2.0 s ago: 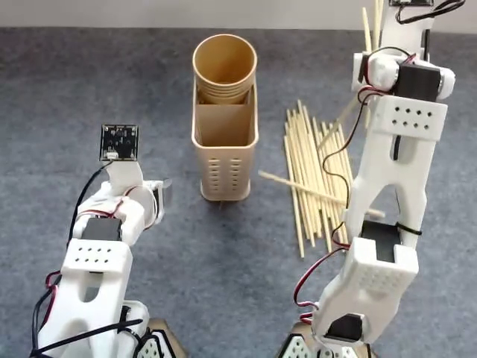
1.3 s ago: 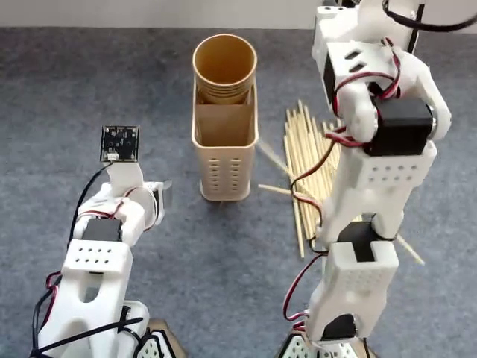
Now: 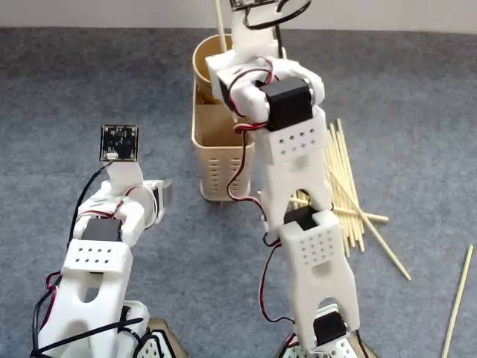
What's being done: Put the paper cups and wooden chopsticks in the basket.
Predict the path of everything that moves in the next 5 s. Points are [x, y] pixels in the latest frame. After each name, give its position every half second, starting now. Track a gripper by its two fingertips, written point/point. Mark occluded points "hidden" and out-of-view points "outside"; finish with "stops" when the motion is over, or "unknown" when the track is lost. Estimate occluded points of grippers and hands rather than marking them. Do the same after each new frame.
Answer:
wooden chopstick: [225, 52] [241, 66] [258, 81] [224, 63] [204, 104] [209, 145] [215, 125] stops
wooden chopstick: hidden hidden hidden hidden hidden hidden [312, 170] [312, 170] [321, 158] [330, 129] [327, 51]
wooden chopstick: [300, 183] [300, 183] [300, 183] hidden hidden [300, 183] [300, 183] [300, 183] [314, 160] [328, 123] [328, 41]
wooden chopstick: [368, 222] hidden hidden [368, 222] [368, 222] hidden [368, 222] [368, 222] hidden hidden [427, 218]
wooden chopstick: [323, 206] [323, 206] [323, 206] [323, 206] [323, 206] [323, 206] [323, 206] [323, 206] [328, 193] [330, 181] [326, 174]
right gripper: [221, 60]/[231, 57] [243, 96]/[253, 94] [264, 133]/[276, 130] [223, 79]/[233, 76] [220, 95]/[241, 92] [280, 134]/[303, 131] [303, 172]/[326, 162] [306, 181]/[326, 170] [318, 169]/[332, 162] [330, 141]/[339, 138] [323, 64]/[332, 62]

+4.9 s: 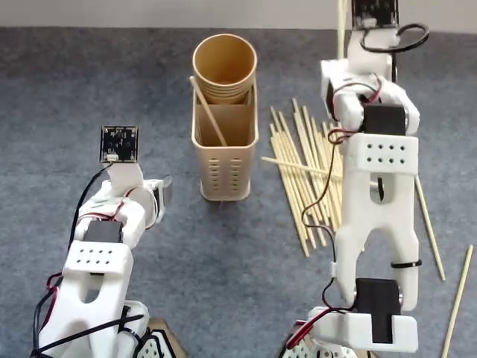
wooden chopstick: [341, 56] [273, 30] [231, 61] [215, 85] [214, 128] [212, 149] stops
wooden chopstick: [342, 46] [271, 19] [227, 45] [209, 57] [176, 73] [145, 101] [141, 113] [146, 112] [151, 110] [90, 81] hidden
wooden chopstick: [325, 172] [329, 179] [329, 188] stops
left gripper: [138, 182]/[170, 177] [138, 182]/[170, 177] [138, 182]/[170, 177] [138, 182]/[170, 177] [138, 182]/[170, 177] [103, 162]/[132, 158] [94, 144]/[116, 142] [117, 135]/[132, 134] [140, 127]/[148, 127] [88, 104]/[95, 104] [72, 84]/[78, 84]
right gripper: [337, 70]/[346, 69] [265, 38]/[277, 37] [227, 72]/[238, 69] [214, 88]/[228, 85] [217, 92]/[237, 89] [253, 93]/[277, 89] [304, 119]/[328, 117] [349, 166]/[373, 165] [394, 212]/[417, 213] [414, 236]/[435, 240] [420, 243]/[437, 246]

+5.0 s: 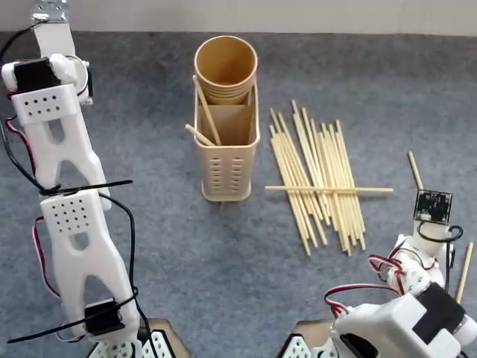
wooden chopstick: [213, 148] [213, 148] [213, 148] [213, 148] [213, 148] [213, 148] hidden hidden hidden [218, 138] [216, 148]
wooden chopstick: hidden hidden hidden [116, 15] [223, 26] [194, 27] [195, 39] [214, 55] [217, 67] [172, 50] [154, 133]
wooden chopstick: [428, 214] [429, 213] [423, 202] [413, 122] [378, 58] [317, 48] [277, 51] [242, 53] [229, 51] stops
left gripper: [72, 84]/[78, 84] [54, 72]/[61, 72] [45, 59]/[52, 59] [92, 37]/[100, 37] [211, 42]/[221, 44] [181, 48]/[192, 51] [183, 62]/[195, 64] [204, 79]/[215, 80] [205, 95]/[223, 99] [172, 78]/[195, 81] [141, 53]/[160, 53]
right gripper: [420, 243]/[437, 246] [425, 239]/[432, 240] [417, 221]/[424, 222] [401, 158]/[410, 158] [366, 96]/[375, 96] [314, 89]/[323, 89] [280, 93]/[288, 93] [251, 98]/[259, 97] [239, 96]/[247, 94] stops

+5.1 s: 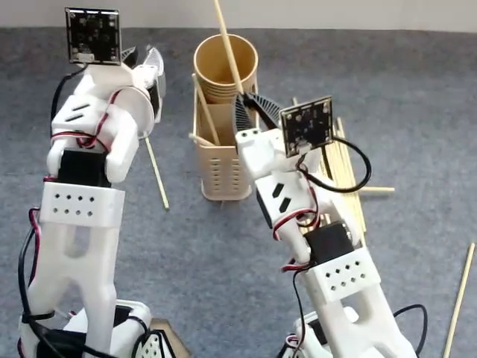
wooden chopstick: [152, 155] [152, 155] [152, 155] [152, 155] [153, 155] [156, 153] [136, 57] [238, 51] [205, 64] [200, 46] [234, 75]
wooden chopstick: [229, 51] [244, 58] [222, 46] hidden hidden hidden hidden [365, 276] stops
left gripper: [135, 48]/[153, 48] [78, 113]/[104, 109] [99, 150]/[123, 144] [111, 156]/[135, 149] [132, 139]/[153, 136] [149, 135]/[159, 134] [132, 48]/[141, 48] [231, 48]/[241, 51] [198, 66]/[209, 69] [196, 46]/[207, 48] [224, 44]/[240, 46]
right gripper: [238, 95]/[247, 93] [254, 105]/[262, 104] [250, 91]/[261, 90] [323, 112]/[343, 110] [330, 168]/[354, 164] [347, 201]/[371, 200] [356, 212]/[380, 213] [346, 213]/[368, 214] [343, 211]/[364, 211] stops

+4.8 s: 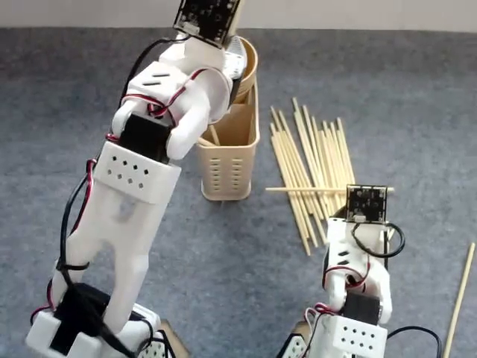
wooden chopstick: [230, 39] [240, 128] stops
wooden chopstick: [330, 189] [330, 189] [330, 189] [330, 189] [330, 189] [330, 189] [329, 187] [337, 171] [326, 169] [315, 177] [315, 179]
wooden chopstick: [317, 164] [317, 164] [317, 164] [317, 164] [317, 164] [317, 164] [317, 163] [317, 148] [374, 122] [412, 112] [412, 112]
pair of wooden chopsticks: [310, 162] [310, 162] [310, 162] [310, 162] [310, 162] [310, 162] [312, 160] [322, 147] [319, 87] [289, 43] [238, 50]
left gripper: [226, 36]/[236, 37] [222, 57]/[245, 60] [81, 87]/[112, 84] [104, 132]/[132, 129] [117, 160]/[143, 156] stops
right gripper: [342, 209]/[364, 209] [342, 209]/[364, 209] [342, 210]/[364, 210] [345, 209]/[367, 209] [332, 198]/[354, 192] [312, 192]/[329, 177] [315, 188]/[326, 179] [329, 166]/[337, 161] [324, 116]/[334, 113] [288, 72]/[300, 70] [240, 85]/[253, 82]

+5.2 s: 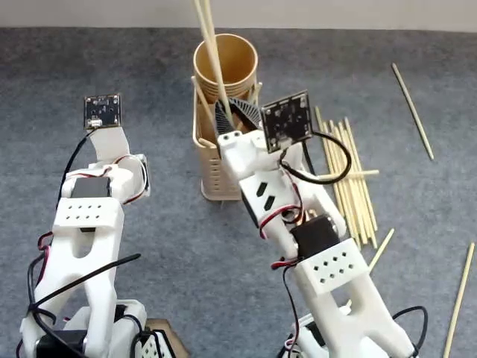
wooden chopstick: [315, 179] [315, 179] [315, 179] [315, 179] [315, 179] [315, 179] [315, 179] [315, 179] [315, 179] [314, 169] [320, 167]
pair of wooden chopsticks: [215, 60] [209, 69] [212, 64] [216, 59] [241, 88] [280, 140] [310, 180] [305, 174] [300, 168] [300, 155] [345, 95]
right gripper: [221, 101]/[233, 99] [224, 118]/[236, 116] [225, 107]/[236, 105] [226, 96]/[237, 93] [247, 117]/[260, 113] [283, 159]/[299, 154] [310, 191]/[328, 185] [305, 185]/[321, 178] [300, 179]/[315, 170] [307, 169]/[315, 164] [341, 116]/[349, 114]

